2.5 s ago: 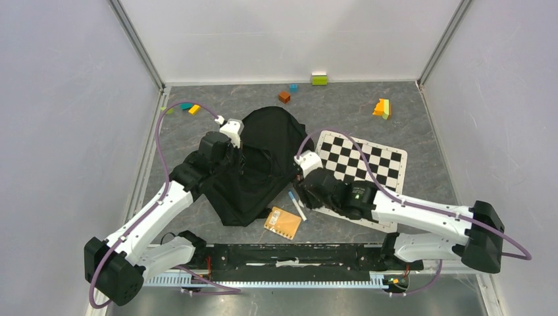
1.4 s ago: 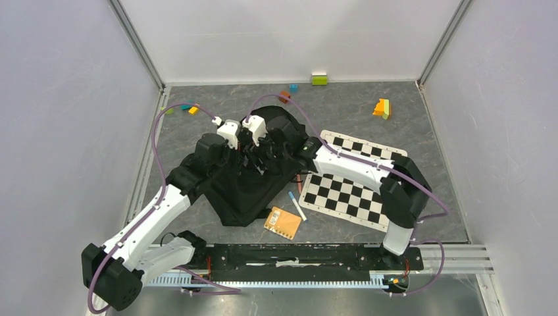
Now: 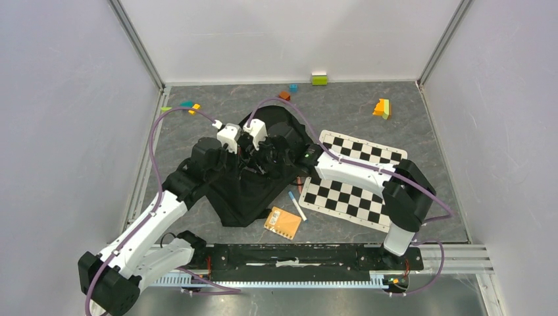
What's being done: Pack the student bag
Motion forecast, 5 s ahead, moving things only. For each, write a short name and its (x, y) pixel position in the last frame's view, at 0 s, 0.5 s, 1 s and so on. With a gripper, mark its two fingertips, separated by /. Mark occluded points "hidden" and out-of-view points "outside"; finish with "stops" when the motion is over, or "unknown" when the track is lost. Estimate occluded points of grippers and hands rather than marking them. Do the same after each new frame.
white marker with blue cap: (297, 206) (297, 206) (297, 206) (297, 206) (297, 206) (297, 206) (297, 206) (297, 206) (281, 191) (265, 176) (248, 161)
robot's right gripper: (247, 166)/(250, 161) (251, 171)/(261, 158) (255, 166)/(260, 161) (245, 168)/(248, 164) (250, 175)/(260, 158) (297, 188)/(309, 177) (302, 215)/(311, 205) (298, 210)/(302, 205) (310, 202)/(310, 202) (286, 171)/(286, 171) (252, 163)/(252, 163)

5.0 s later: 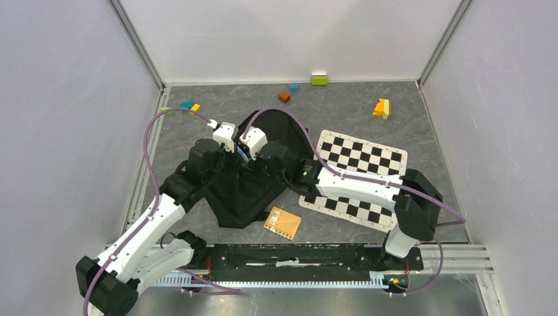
robot's left gripper: (242, 159)/(242, 159) (242, 159)/(242, 159) (242, 160)/(242, 160) (242, 160)/(242, 160) (241, 159)/(241, 159) (241, 159)/(241, 159) (241, 159)/(241, 159) (241, 159)/(241, 159) (241, 159)/(241, 159) (227, 156)/(248, 159) (253, 195)/(269, 196)
robot's right gripper: (252, 163)/(252, 163) (259, 160)/(259, 160) (246, 170)/(246, 170) (248, 173)/(254, 166) (269, 184)/(284, 162) (295, 224)/(305, 202) (291, 230)/(300, 209) (283, 236)/(291, 215) (280, 235)/(291, 215) (285, 226)/(298, 209) (288, 220)/(300, 205)

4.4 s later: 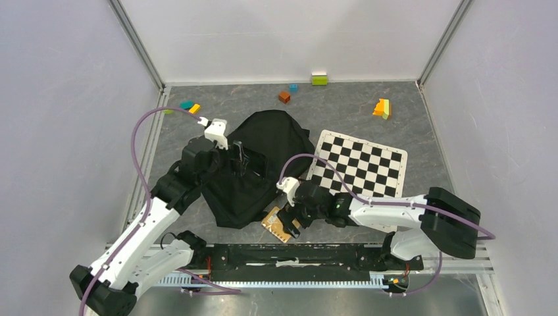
orange spiral notebook: (281, 224) (281, 224) (282, 226) (281, 229) (280, 233) (282, 227) (284, 220) (279, 195) (267, 150) (260, 150) (257, 152)
robot's left gripper: (228, 154)/(248, 158) (248, 189)/(264, 190) (265, 223)/(280, 223) (262, 229)/(276, 226) (264, 230)/(275, 228) (271, 228)/(272, 228) (272, 211)/(272, 211) (267, 198)/(276, 199) (235, 154)/(253, 152) (233, 157)/(252, 155) (237, 159)/(242, 159)
robot's right gripper: (284, 230)/(297, 211) (288, 220)/(302, 205) (289, 222)/(295, 214) (290, 235)/(293, 231) (290, 240)/(293, 237) (293, 236)/(296, 234) (288, 220)/(301, 210) (288, 206)/(288, 206) (271, 150)/(271, 150) (264, 149)/(264, 149) (262, 152)/(262, 152)

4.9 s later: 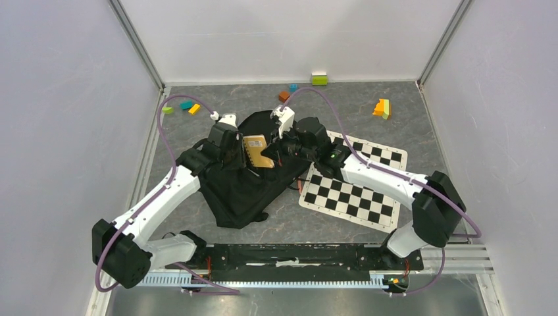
black backpack: (252, 167) (252, 168) (249, 171) (245, 174) stops
orange spiral notebook: (258, 151) (253, 158) (248, 159) (246, 159) (245, 161) (248, 162) (249, 171) (243, 173) stops
robot's left gripper: (236, 159)/(245, 158) (237, 158)/(237, 158) (237, 160)/(237, 160) (235, 162)/(235, 162) (235, 164)/(235, 164) (236, 164)/(236, 164) (241, 166)/(241, 166) (240, 165)/(240, 165) (230, 160)/(230, 160) (224, 160)/(224, 160) (224, 160)/(224, 160)
robot's right gripper: (263, 151)/(263, 151) (258, 158)/(258, 158) (251, 160)/(251, 160) (243, 163)/(243, 163) (248, 163)/(248, 163) (252, 163)/(252, 163) (250, 177)/(250, 177) (243, 187)/(246, 184) (258, 179)/(268, 164) (302, 188)/(314, 180) (298, 190)/(306, 184)

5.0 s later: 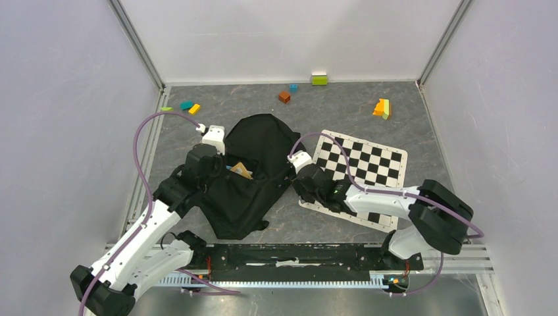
salmon-pink pen: hidden hidden hidden (295, 185) (266, 174) (251, 175) (247, 176) (243, 173) (238, 170) (234, 167) hidden
robot's right gripper: (298, 190)/(307, 184) (296, 189)/(300, 186) (300, 189)/(300, 189) (325, 204)/(325, 204) (295, 182)/(295, 182) (259, 179)/(259, 179) (248, 170)/(248, 170) (251, 180)/(256, 174) (253, 178)/(253, 178) (240, 169)/(241, 168) (241, 175)/(255, 159)

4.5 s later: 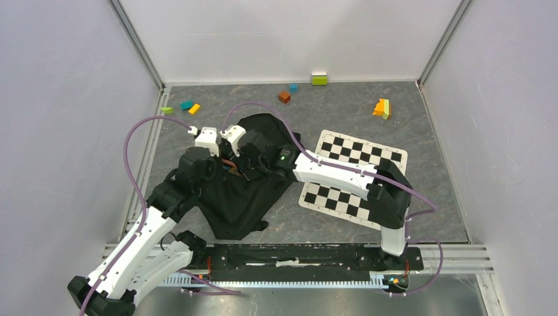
robot's left gripper: (222, 162)/(222, 162) (218, 161)/(233, 163) (255, 173)/(270, 186) (251, 184)/(261, 194) (250, 184)/(260, 194) (253, 189)/(253, 189) (250, 185)/(250, 185) (251, 185)/(251, 185) (250, 185)/(250, 185) (249, 180)/(249, 180) (239, 163)/(239, 163)
robot's right gripper: (239, 171)/(243, 167) (244, 175)/(258, 159) (279, 182)/(297, 167) (285, 183)/(304, 169) (285, 184)/(305, 170) (283, 187)/(301, 172) (269, 201)/(281, 181) (258, 201)/(268, 180) (259, 189)/(263, 182) (264, 186)/(264, 186) (267, 187)/(267, 187)

